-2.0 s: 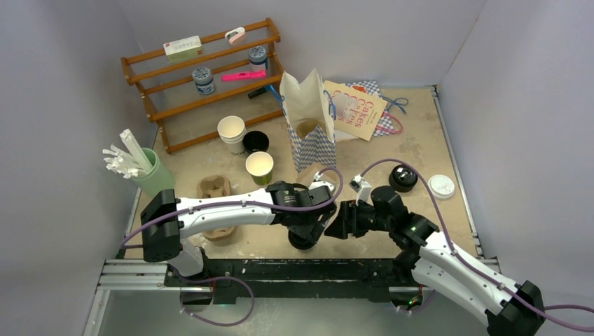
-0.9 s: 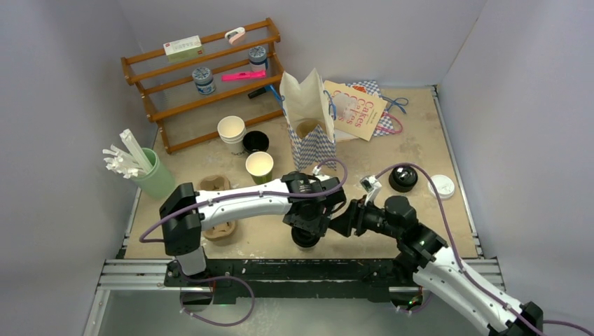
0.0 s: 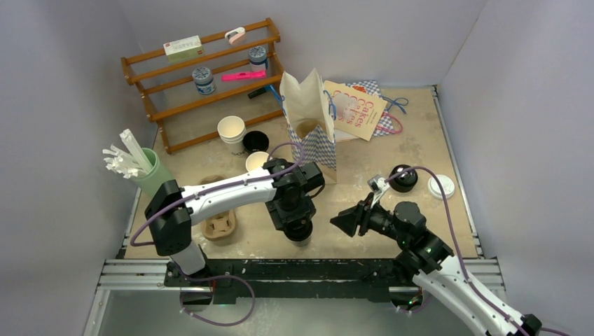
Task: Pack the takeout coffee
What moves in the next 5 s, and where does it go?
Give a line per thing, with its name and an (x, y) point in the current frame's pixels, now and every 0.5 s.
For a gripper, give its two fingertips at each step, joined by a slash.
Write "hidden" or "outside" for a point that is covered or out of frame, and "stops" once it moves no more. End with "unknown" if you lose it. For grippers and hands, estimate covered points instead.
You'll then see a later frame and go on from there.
black lidded coffee cup: (299, 231) (298, 230) (299, 231) (300, 232) (301, 233) (301, 233) (300, 233) (301, 234) (300, 231) (293, 219) (290, 206)
robot's left gripper: (285, 230)/(305, 221) (285, 233)/(304, 221) (288, 236)/(305, 223) (289, 238)/(307, 225) (290, 239)/(308, 225) (290, 239)/(307, 226) (290, 240)/(307, 227) (290, 241)/(307, 228) (292, 234)/(311, 223) (279, 216)/(300, 212) (274, 206)/(300, 201)
robot's right gripper: (330, 220)/(337, 214) (312, 241)/(319, 232) (310, 230)/(318, 223) (312, 234)/(320, 228) (313, 235)/(319, 231) (312, 237)/(315, 235) (312, 239)/(314, 238) (312, 240)/(315, 239) (320, 241)/(331, 236) (324, 231)/(336, 226) (322, 230)/(336, 223)

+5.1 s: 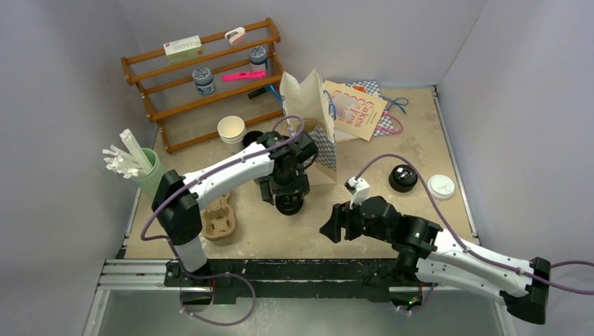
black lidded coffee cup: (290, 202) (272, 210) (279, 209) (282, 205) (282, 208) (284, 213) (286, 215) (285, 212) (282, 208) stops
robot's left gripper: (274, 203)/(300, 198) (279, 200)/(305, 195) (254, 192)/(275, 185) (254, 207)/(270, 202) (259, 199)/(271, 194) (268, 207)/(274, 204) (275, 206)/(279, 204) (287, 200)/(289, 199) (272, 184)/(285, 181) (261, 191)/(277, 192) (264, 204)/(276, 206)
robot's right gripper: (320, 230)/(335, 223) (310, 214)/(326, 211) (299, 211)/(318, 203) (289, 205)/(306, 198) (283, 212)/(295, 194) (288, 216)/(295, 202) (288, 216)/(294, 205) (295, 224)/(304, 211) (292, 226)/(305, 210) (283, 219)/(294, 206) (283, 220)/(293, 210)

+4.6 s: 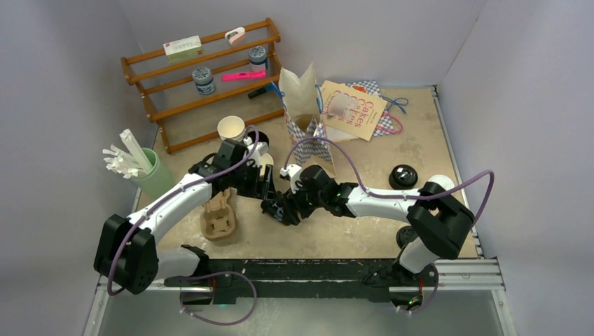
black lidded coffee cup: (279, 208) (278, 210) (275, 204) (278, 200) (282, 195) stops
robot's left gripper: (262, 195)/(277, 197) (265, 204)/(274, 206) (264, 197)/(271, 199) (266, 197)/(273, 201) (272, 186)/(278, 191) (281, 190)/(290, 197) (287, 195)/(302, 208) (297, 190)/(317, 200) (254, 188)/(264, 185) (258, 193)/(264, 189) (263, 195)/(268, 192)
robot's right gripper: (283, 219)/(293, 208) (283, 220)/(292, 211) (283, 222)/(297, 205) (299, 215)/(317, 198) (329, 214)/(352, 203) (340, 218)/(365, 208) (342, 217)/(366, 207) (333, 204)/(358, 197) (294, 190)/(319, 181) (273, 199)/(296, 188) (273, 196)/(295, 186)

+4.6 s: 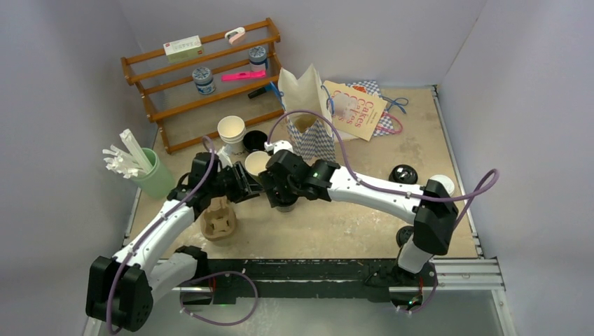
robot's left gripper: (260, 193)/(265, 189) (264, 196)/(269, 192) (267, 196)/(271, 193) (268, 196)/(271, 193) (268, 196)/(271, 194) (268, 198)/(271, 196) (268, 198)/(271, 196) (263, 203)/(269, 199) (263, 217)/(270, 209) (274, 215)/(280, 207) (276, 208)/(281, 200)

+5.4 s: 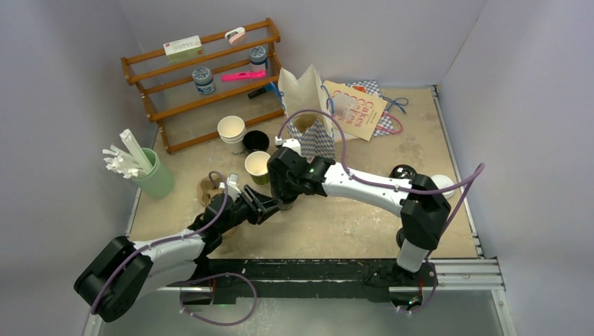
black lidded coffee cup: (284, 196) (284, 196) (284, 196) (284, 196) (284, 196) (284, 196) (287, 189) (294, 170) (312, 130) (312, 108) (316, 105)
blue checkered paper bag: (308, 123) (308, 123) (308, 123) (308, 123) (308, 123) (308, 123) (308, 123) (308, 123) (308, 123) (309, 126) (316, 141)
brown pulp cup holder insert: (305, 128) (305, 128) (305, 128) (305, 128) (305, 128) (305, 128) (305, 128) (305, 128) (305, 128) (306, 130) (315, 142)
robot's left gripper: (278, 207)/(281, 201) (278, 209)/(280, 204) (280, 207)/(281, 204) (281, 207)/(282, 205) (282, 208)/(283, 205) (281, 208)/(282, 206) (265, 219)/(271, 212) (256, 170)/(269, 163) (269, 114)/(290, 109) (284, 107)/(295, 105) (293, 120)/(294, 119)
robot's right gripper: (277, 192)/(296, 187) (275, 194)/(295, 189) (276, 194)/(296, 188) (276, 194)/(296, 188) (276, 195)/(296, 189) (276, 195)/(296, 189) (278, 193)/(297, 187) (293, 188)/(313, 179) (309, 130)/(334, 122) (306, 104)/(332, 97) (311, 95)/(335, 91)

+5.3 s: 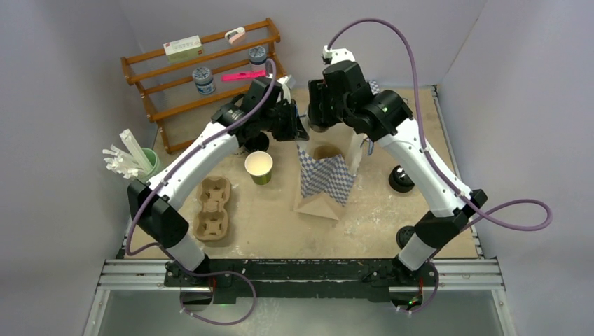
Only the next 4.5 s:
black lidded coffee cup: (320, 116) (336, 160) (339, 162) (342, 163) (338, 171) (332, 178) (326, 181) stops
blue checkered paper bag: (328, 164) (328, 165) (336, 169) (338, 173) (335, 179) (330, 184) (324, 186) (320, 185) stops
brown pulp cup holder insert: (326, 162) (325, 168) (331, 178) (331, 185) (326, 191) (325, 193) stops
robot's left gripper: (307, 137)/(309, 137) (307, 147)/(308, 147) (310, 147)/(311, 147) (310, 153)/(311, 154) (309, 158)/(310, 158) (309, 169)/(310, 170) (302, 164)/(303, 164) (297, 163)/(298, 163) stops
robot's right gripper: (314, 111)/(338, 108) (334, 167)/(356, 161) (331, 168)/(351, 160) (339, 161)/(361, 154) (335, 169)/(356, 163) (328, 178)/(347, 171) (323, 184)/(342, 177) (320, 179)/(339, 174) stops

